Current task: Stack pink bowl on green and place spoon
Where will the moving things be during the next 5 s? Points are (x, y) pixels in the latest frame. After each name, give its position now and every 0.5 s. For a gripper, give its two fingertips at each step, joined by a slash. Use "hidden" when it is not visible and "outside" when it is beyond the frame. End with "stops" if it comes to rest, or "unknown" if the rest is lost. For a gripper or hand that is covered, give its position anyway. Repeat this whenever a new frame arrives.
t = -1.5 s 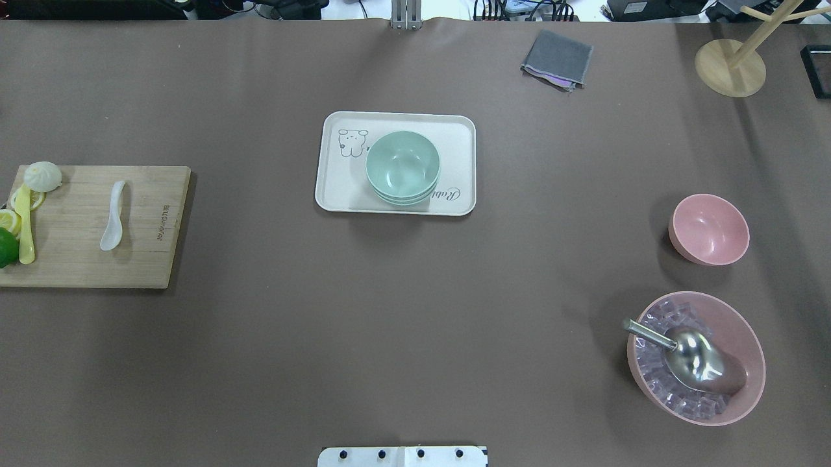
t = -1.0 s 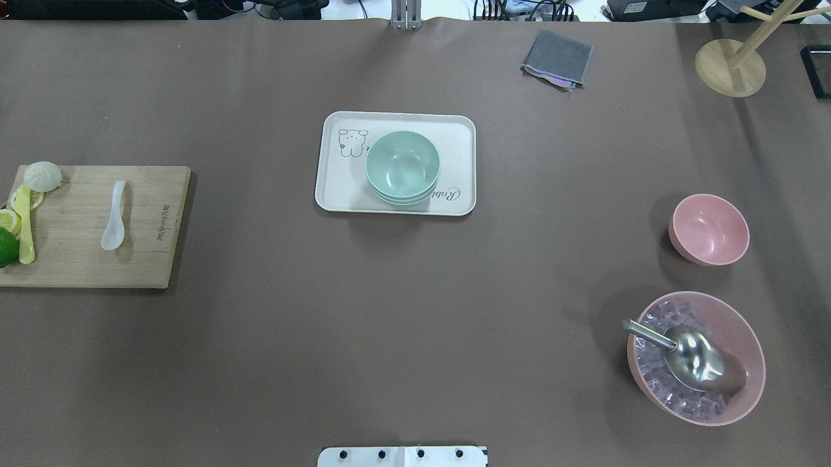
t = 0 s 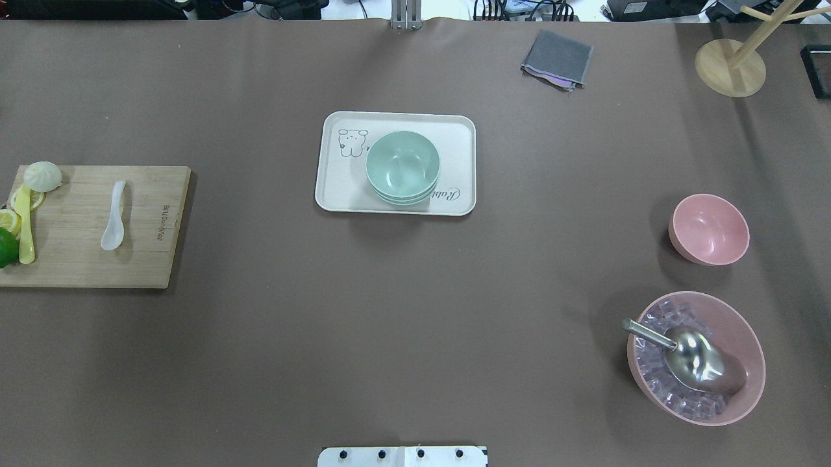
robot's left gripper: outside outside outside outside outside outside (2, 41)/(56, 54) (40, 48)/(92, 60) stops
robot's right gripper: outside outside outside outside outside outside outside (763, 148)/(803, 143) (733, 189)/(768, 185) (720, 222)/(751, 219) (732, 228)/(735, 228)

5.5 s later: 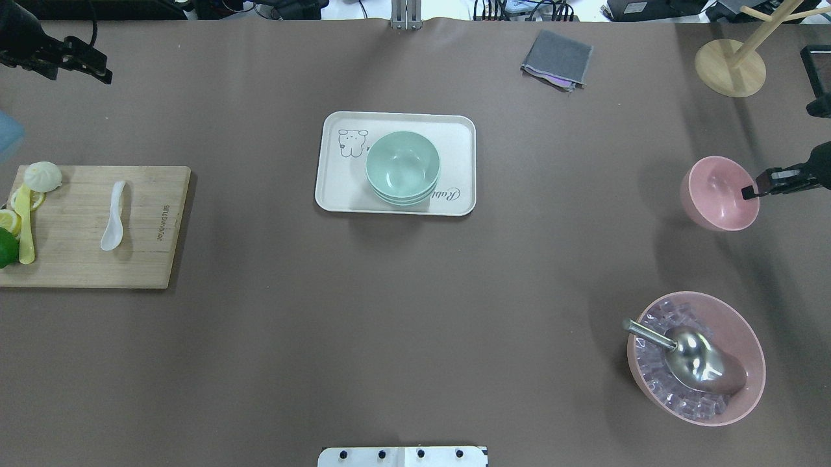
small pink bowl: (719, 193) (701, 122) (672, 82) (647, 77) (623, 72) (595, 71) (562, 79) (529, 87) (484, 101) (428, 117) (412, 136)
white soup spoon: (114, 218) (114, 218) (114, 218) (114, 218) (114, 218) (114, 213) (113, 198) (112, 184) (116, 170) stops
robot's left gripper: (56, 75)/(107, 79) (60, 131)/(110, 133) (70, 181)/(118, 179) (88, 198)/(133, 197) (102, 203)/(134, 203) (105, 205)/(131, 205) (117, 203)/(125, 203) (115, 178)/(124, 178) (118, 152)/(126, 151) stops
robot's right gripper: (743, 193)/(745, 193) (726, 126)/(727, 127) (693, 88)/(695, 88) (664, 85)/(666, 85) (643, 83)/(645, 84) (627, 87)/(628, 88) (612, 89)/(613, 90) (582, 97)/(584, 98) (513, 113)/(514, 113) (463, 130)/(465, 131) (448, 149)/(449, 150)

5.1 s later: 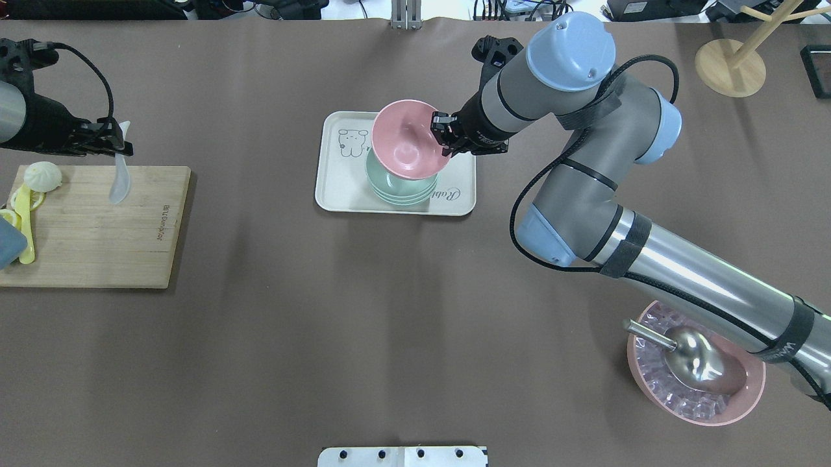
small pink bowl: (410, 139) (403, 148) (401, 157) stops
white soup spoon: (121, 167) (119, 169) (120, 168) (131, 165) (222, 137) (358, 139) (392, 145) (393, 157) stops
robot's left gripper: (122, 151)/(130, 149) (121, 152)/(129, 150) (122, 153)/(130, 151) (131, 150)/(139, 148) (215, 120)/(222, 116) (350, 119)/(357, 114) (382, 121)/(389, 116) (366, 126)/(406, 103) (323, 112)/(370, 103) (211, 82)/(265, 84) (53, 79)/(109, 82)
robot's right gripper: (446, 151)/(448, 151) (439, 159)/(441, 159) (437, 164)/(440, 165) (427, 156)/(455, 164) (448, 124)/(493, 140) (532, 106)/(576, 113) (594, 103)/(636, 103) (617, 94)/(659, 94) (702, 101)/(742, 96) (817, 122)/outside outside

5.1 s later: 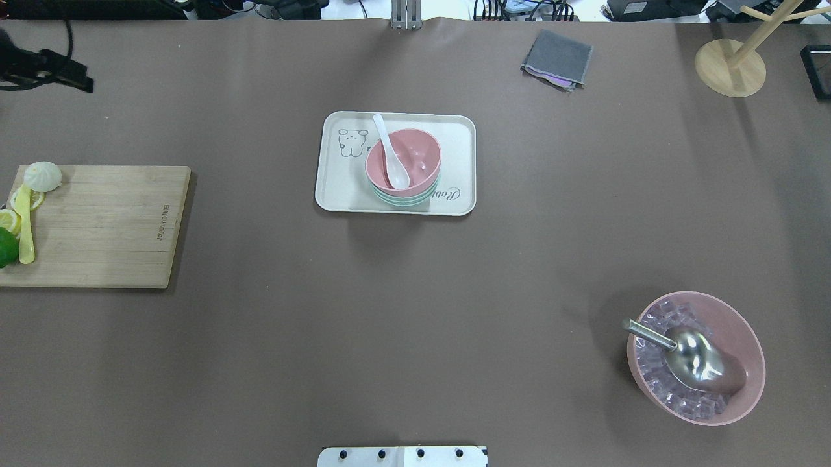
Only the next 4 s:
robot's left gripper: (31, 82)/(87, 87) outside outside outside outside stops

